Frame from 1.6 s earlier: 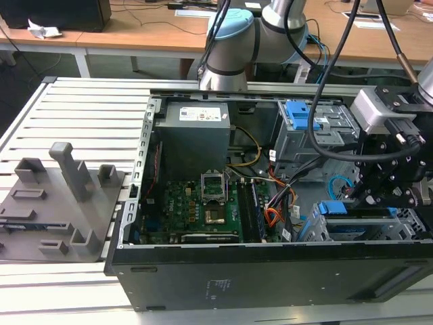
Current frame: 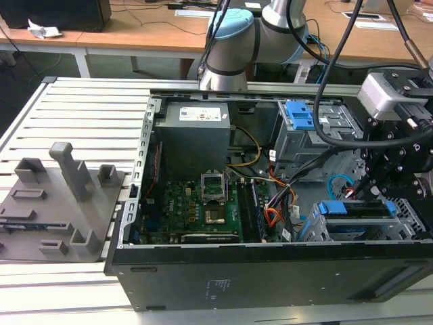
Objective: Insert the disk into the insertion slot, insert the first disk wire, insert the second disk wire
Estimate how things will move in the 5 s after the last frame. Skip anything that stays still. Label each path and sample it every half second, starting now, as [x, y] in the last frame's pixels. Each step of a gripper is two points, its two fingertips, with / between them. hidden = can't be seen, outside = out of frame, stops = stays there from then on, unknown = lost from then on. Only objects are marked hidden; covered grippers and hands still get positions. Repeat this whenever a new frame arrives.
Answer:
gripper: [360, 188]/[364, 196] [361, 190]/[363, 194] [363, 195]/[365, 199] [363, 194]/[365, 198] [362, 195]/[364, 199] [362, 196]/[363, 200] [360, 198]/[362, 202] [360, 199]/[361, 203] [360, 194]/[365, 202] [368, 183]/[372, 189] [363, 185]/[363, 185]

